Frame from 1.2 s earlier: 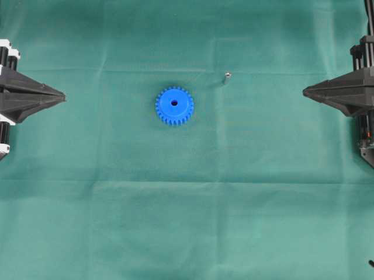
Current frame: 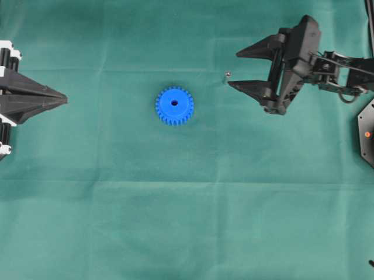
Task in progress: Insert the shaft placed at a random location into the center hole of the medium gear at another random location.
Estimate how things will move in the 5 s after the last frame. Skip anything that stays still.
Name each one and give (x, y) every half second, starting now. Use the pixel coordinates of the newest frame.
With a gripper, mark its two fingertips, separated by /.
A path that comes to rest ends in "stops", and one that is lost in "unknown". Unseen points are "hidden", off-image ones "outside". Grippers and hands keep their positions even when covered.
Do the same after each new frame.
small metal shaft: (227, 78) (227, 78) (227, 78) (226, 78) (226, 75) (227, 65) (223, 69) (196, 84) (171, 93) (170, 95) (168, 97)
robot's right gripper: (226, 84)/(235, 51) (220, 85)/(230, 54) (217, 86)/(226, 58) (221, 73)/(223, 68) (221, 70)/(223, 65) (224, 59)/(225, 54) (222, 62)/(224, 57) (189, 80)/(191, 75) (164, 86)/(165, 81) (163, 87)/(164, 82) (162, 94)/(163, 89)

